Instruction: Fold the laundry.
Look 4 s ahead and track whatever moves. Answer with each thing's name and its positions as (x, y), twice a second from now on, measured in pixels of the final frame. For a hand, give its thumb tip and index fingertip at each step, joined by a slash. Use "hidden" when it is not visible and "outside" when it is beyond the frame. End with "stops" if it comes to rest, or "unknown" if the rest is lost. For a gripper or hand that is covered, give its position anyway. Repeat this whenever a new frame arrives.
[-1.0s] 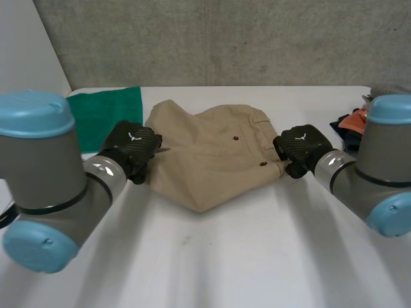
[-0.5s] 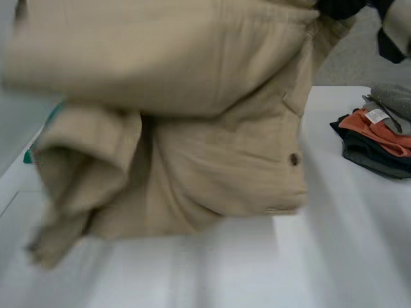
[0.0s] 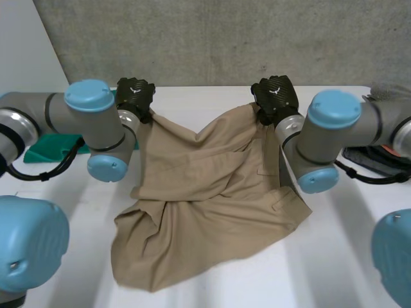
khaki shorts: (205, 196) (202, 181) (202, 181) (204, 174) (204, 144) (210, 80) (222, 65) (229, 154) (235, 190)
left black robot hand: (148, 120)/(152, 107) (131, 106)/(139, 53) (135, 202)/(158, 158) (135, 235)/(156, 204) (128, 135)/(140, 110) (109, 37)/(116, 9) outside (133, 246)/(156, 223) (153, 197)/(175, 173)
right black robot hand: (263, 120)/(256, 104) (278, 109)/(269, 56) (302, 202)/(270, 160) (288, 213)/(264, 184) (300, 139)/(288, 119) (324, 68)/(317, 46) outside (320, 237)/(299, 223) (322, 211)/(304, 194)

